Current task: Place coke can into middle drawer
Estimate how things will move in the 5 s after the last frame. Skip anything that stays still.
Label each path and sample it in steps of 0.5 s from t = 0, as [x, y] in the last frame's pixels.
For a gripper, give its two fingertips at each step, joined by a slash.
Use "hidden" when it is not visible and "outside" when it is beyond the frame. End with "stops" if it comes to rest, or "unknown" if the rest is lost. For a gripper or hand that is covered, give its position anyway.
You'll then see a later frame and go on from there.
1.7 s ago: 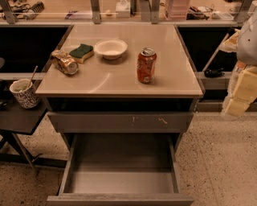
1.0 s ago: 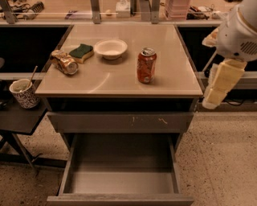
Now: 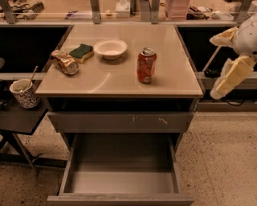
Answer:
red coke can: [147, 66] [147, 66] [147, 66] [147, 66] [147, 66] [146, 66] [146, 66] [145, 66] [148, 66] [157, 65] [171, 79]
robot gripper: [214, 96]/[210, 40] [200, 79]/[197, 31] [186, 62]/[184, 23] [174, 54]/[174, 19] [161, 66]/[163, 29] [146, 78]/[147, 41] [139, 80]/[140, 46] [136, 75]/[139, 50] [138, 71]/[141, 51] [146, 69]/[148, 50] [159, 80]/[161, 62]

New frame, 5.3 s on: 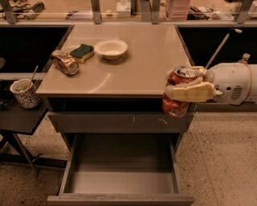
red coke can: [180, 92] [174, 100] [161, 128] [154, 143] [150, 150] [147, 155] [138, 164] [136, 169] [138, 172] stops
robot gripper: [167, 92]/[169, 74] [161, 101]/[164, 81] [148, 132]/[151, 112] [141, 147]/[145, 130] [138, 153]/[143, 137] [135, 158]/[140, 142] [128, 170]/[133, 154] [127, 177]/[131, 159] [128, 177]/[132, 162] stops

